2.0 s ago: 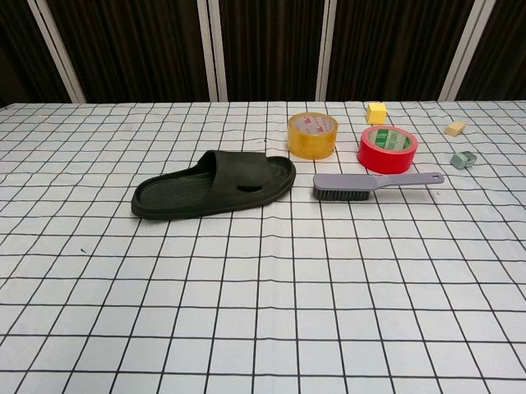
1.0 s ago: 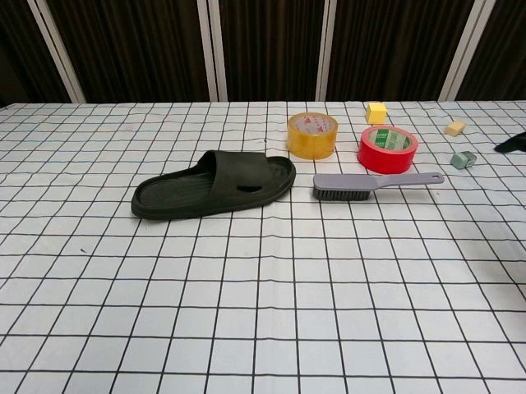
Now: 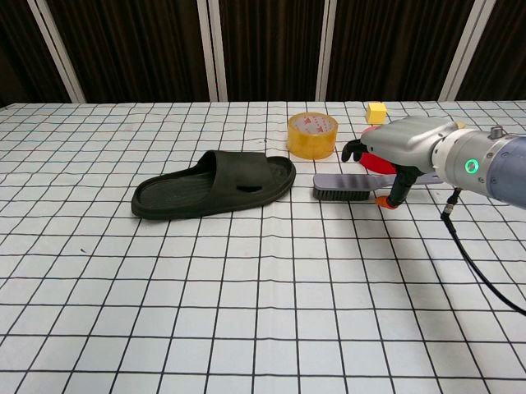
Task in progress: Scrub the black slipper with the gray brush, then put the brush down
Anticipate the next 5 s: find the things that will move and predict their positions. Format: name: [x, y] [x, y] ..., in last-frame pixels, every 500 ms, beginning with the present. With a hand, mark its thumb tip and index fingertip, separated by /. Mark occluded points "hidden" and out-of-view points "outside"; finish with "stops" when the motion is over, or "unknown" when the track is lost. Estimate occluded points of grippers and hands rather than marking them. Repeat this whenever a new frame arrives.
gray brush: [372, 184] [371, 183] [367, 181] [368, 184] [367, 184] [365, 186] [366, 186] [364, 181] [356, 152] [321, 122] [260, 116]
left robot hand: outside outside outside outside outside outside outside outside outside [102, 222]/[140, 149] [139, 241]/[173, 181]
right robot hand: [377, 200]/[344, 160] [372, 203]/[344, 172] [363, 202]/[336, 172] [360, 201]/[334, 171] [354, 202]/[329, 175] [348, 203]/[328, 180] [347, 201]/[332, 181] [344, 197]/[330, 176] [334, 168]/[319, 146] [298, 138]/[284, 114] [238, 129]/[227, 103]

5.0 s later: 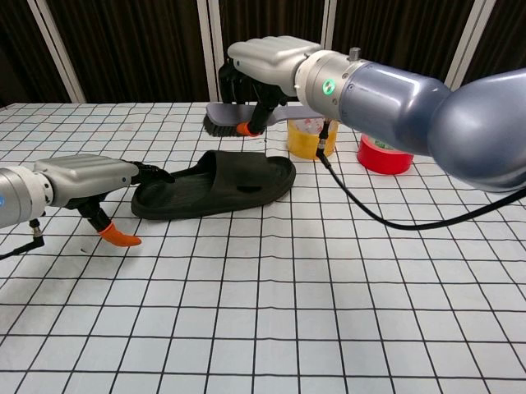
gray brush: [260, 116] [233, 128] [230, 142] [250, 150] [268, 149] [247, 160] [260, 155] [272, 153] [248, 160] [290, 130] [366, 151]
left robot hand: [139, 241]/[173, 181] [141, 247]/[174, 191] [142, 249]/[174, 195] [143, 249]/[174, 195] [142, 249]/[174, 195] [144, 250]/[175, 195] [144, 249]/[175, 195] [145, 249]/[176, 195] [145, 249]/[176, 195] [148, 253]/[184, 186] [42, 207]/[64, 140]
right robot hand: [238, 129]/[227, 103] [210, 141]/[199, 115] [208, 155]/[197, 130] [228, 163]/[217, 140] [247, 163]/[235, 140] [228, 176]/[215, 152] [242, 170]/[229, 148] [254, 167]/[242, 145] [229, 178]/[215, 154] [268, 144]/[256, 118] [342, 165]/[332, 140]

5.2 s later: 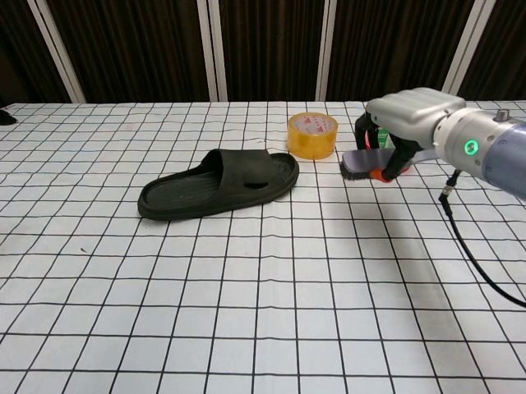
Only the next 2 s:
gray brush: [396, 159] [437, 201] [444, 210] [434, 210] [434, 210]
right robot hand: [372, 174]/[362, 149] [408, 213]/[389, 185] [415, 209]/[383, 173] [448, 183]/[406, 127] [499, 158]/[455, 78]

